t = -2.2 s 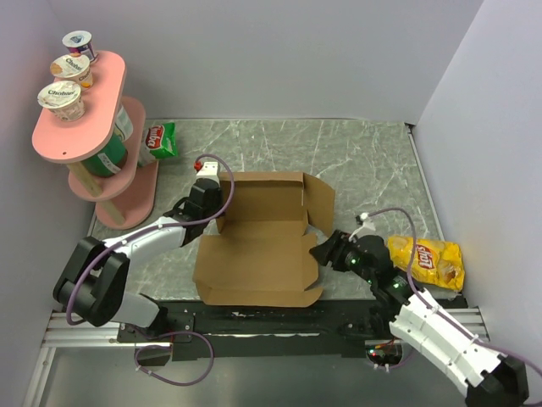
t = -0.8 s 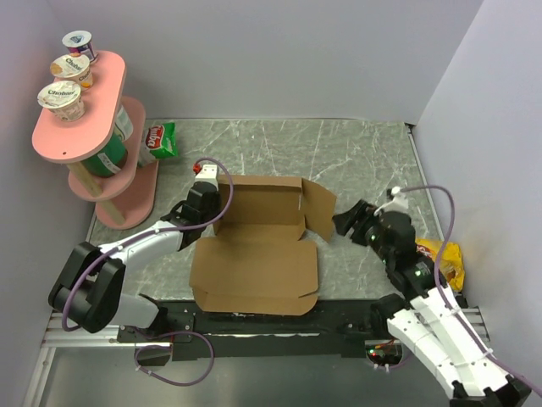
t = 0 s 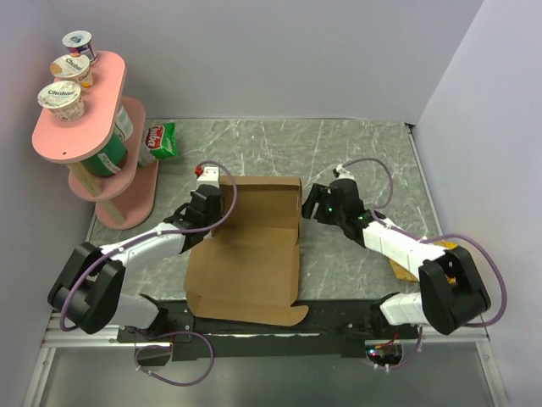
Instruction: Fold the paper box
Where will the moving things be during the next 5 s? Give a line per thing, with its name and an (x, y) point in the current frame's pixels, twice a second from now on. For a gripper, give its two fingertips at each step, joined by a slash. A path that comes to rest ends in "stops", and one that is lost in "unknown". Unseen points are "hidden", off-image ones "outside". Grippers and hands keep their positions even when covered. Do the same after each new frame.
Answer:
brown cardboard box: (250, 250) (252, 244) (258, 240) stops
robot's right gripper: (300, 208)/(319, 213) (292, 199)/(313, 206) (294, 190)/(315, 199) (313, 211)/(328, 215) (311, 242)/(322, 245) (317, 247)/(317, 247) (308, 245)/(327, 250) (320, 212)/(345, 217) (317, 213)/(330, 212) (308, 208)/(311, 208) (295, 216)/(298, 216)

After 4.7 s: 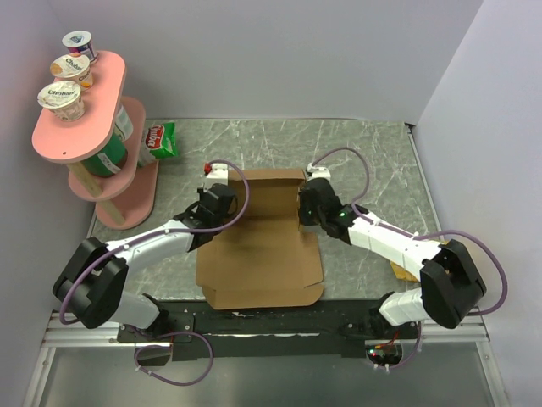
brown cardboard box: (261, 239) (262, 240) (260, 245) (258, 249) (256, 250) (254, 251) (255, 249) (260, 247) (265, 245) (268, 246) (270, 245)
robot's right gripper: (299, 214)/(302, 213) (288, 215)/(295, 215) (282, 220)/(310, 213) (324, 189)/(351, 185) (330, 218)/(351, 220) (299, 229)/(319, 225) (291, 222)/(313, 215) (285, 213)/(306, 206) (291, 204)/(304, 201) (303, 201)/(306, 201) (306, 200)/(308, 200)

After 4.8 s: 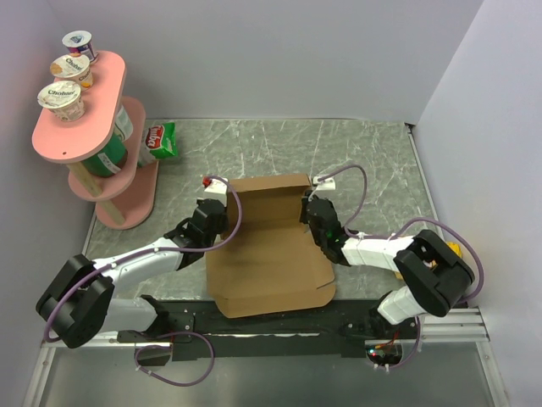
brown cardboard box: (269, 245) (271, 245) (270, 246) (270, 246) (264, 248) (263, 237) (264, 234) stops
robot's left gripper: (220, 209)/(220, 209) (220, 209)/(221, 209) (218, 209)/(219, 209) (220, 209)/(220, 209) (220, 205)/(220, 205) (219, 194)/(219, 194) (222, 192)/(223, 192) (227, 196)/(227, 196) (216, 203)/(238, 205) (215, 204)/(241, 210) (205, 178)/(228, 177)
robot's right gripper: (305, 200)/(307, 200) (307, 200)/(309, 200) (308, 201)/(309, 201) (308, 201)/(309, 201) (308, 208)/(333, 212) (297, 224)/(323, 218) (302, 178)/(330, 179) (283, 164)/(312, 163) (282, 167)/(311, 166) (283, 169)/(311, 169) (277, 167)/(306, 164)

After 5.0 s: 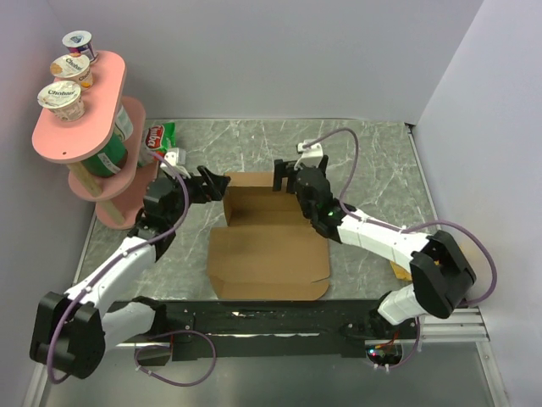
brown cardboard box: (268, 236) (268, 236) (268, 236) (268, 230) (269, 220) (270, 211) (263, 196) (261, 189) (269, 208) (272, 213) (275, 218)
robot's left gripper: (206, 178)/(229, 177) (211, 184)/(229, 181) (200, 175)/(221, 170) (178, 166)/(203, 163) (186, 171)/(210, 171) (201, 150)/(223, 153) (223, 143)/(242, 146) (222, 160)/(242, 160) (220, 197)/(239, 189) (234, 225)/(252, 218) (244, 244)/(261, 240)
robot's right gripper: (277, 168)/(306, 165) (308, 187)/(335, 183) (307, 204)/(331, 201) (304, 184)/(309, 184) (300, 187)/(303, 186) (297, 198)/(305, 195) (286, 157)/(308, 153) (312, 130)/(338, 131) (311, 199)/(335, 200) (300, 219)/(323, 221) (286, 192)/(307, 195)

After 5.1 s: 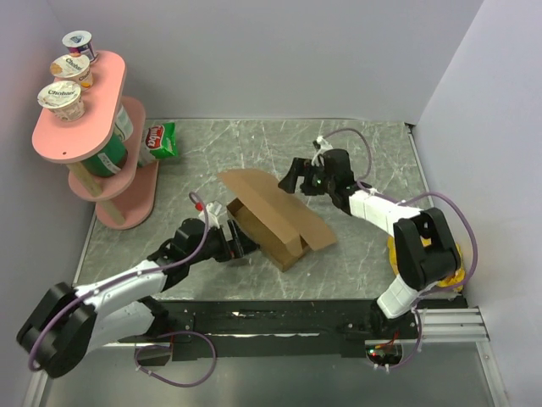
brown cardboard box: (276, 219) (275, 220) (274, 221) (275, 220) (281, 215) (284, 214) (283, 216) (282, 216) (283, 213) (289, 213) (289, 206)
robot's left gripper: (241, 249)/(259, 245) (231, 213)/(253, 214) (195, 166)/(218, 167) (191, 169)/(212, 167) (198, 189)/(217, 189) (210, 187)/(229, 195) (221, 179)/(236, 190) (233, 187)/(242, 192) (238, 184)/(239, 185) stops
robot's right gripper: (280, 184)/(300, 185) (293, 164)/(317, 151) (262, 226)/(282, 201) (266, 215)/(279, 198) (281, 199)/(283, 196) (284, 188)/(286, 185) (281, 187)/(282, 184) (279, 183)/(281, 181) (276, 183)/(279, 178) (288, 178)/(311, 158) (325, 192)/(349, 176)

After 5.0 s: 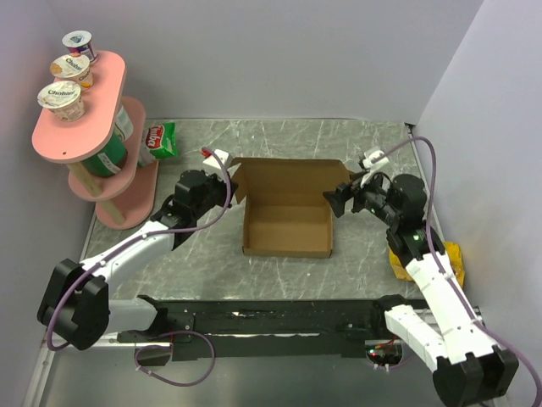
brown cardboard box: (289, 206) (289, 202) (290, 200) (290, 199) (283, 196) (274, 195) (276, 197) (275, 205) (274, 218) (273, 225) (273, 226)
robot's left gripper: (237, 184)/(237, 184) (234, 183)/(234, 183) (234, 183)/(234, 183) (235, 182)/(235, 182) (230, 175)/(230, 175) (228, 172)/(228, 172) (235, 180)/(235, 180) (235, 183)/(235, 183) (233, 202)/(233, 202) (232, 207)/(232, 207) (232, 208)/(232, 208)
robot's right gripper: (324, 191)/(349, 175) (332, 187)/(355, 171) (340, 180)/(358, 166) (334, 166)/(349, 151) (319, 171)/(322, 168) (316, 167)/(316, 167) (322, 173)/(322, 173) (320, 183)/(321, 183) (300, 212)/(319, 212) (293, 244)/(319, 236) (285, 266)/(301, 243)

